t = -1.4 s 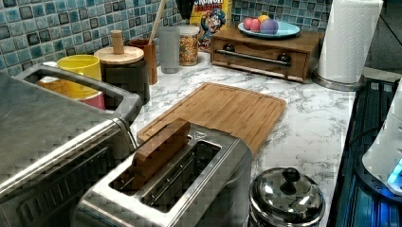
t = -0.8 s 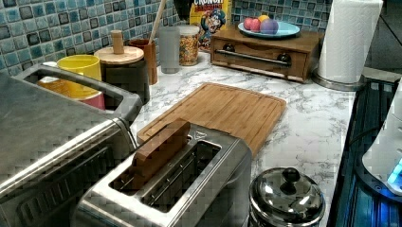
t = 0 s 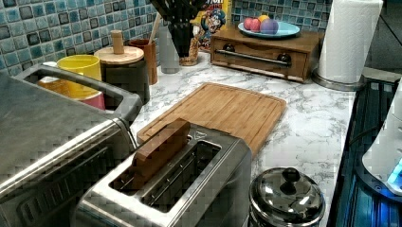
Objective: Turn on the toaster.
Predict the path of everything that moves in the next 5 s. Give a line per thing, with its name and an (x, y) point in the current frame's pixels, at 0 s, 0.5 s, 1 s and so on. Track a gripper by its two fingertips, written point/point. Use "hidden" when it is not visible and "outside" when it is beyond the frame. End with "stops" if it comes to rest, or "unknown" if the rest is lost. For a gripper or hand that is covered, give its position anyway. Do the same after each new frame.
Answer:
brown toast slice: (162, 157) (162, 157) (162, 157) (162, 157) (162, 157) (162, 157) (162, 158) (162, 163) (161, 169) (160, 175) (159, 177)
black robot gripper: (185, 58)/(181, 56) (190, 64)/(187, 63) (193, 69)/(191, 67) (205, 86)/(203, 83) (225, 107)/(223, 104) (228, 122)/(228, 118) (226, 134)/(226, 131) (223, 143)/(223, 140) (221, 151)/(221, 148) (218, 158)/(218, 155) (216, 161)/(216, 158)

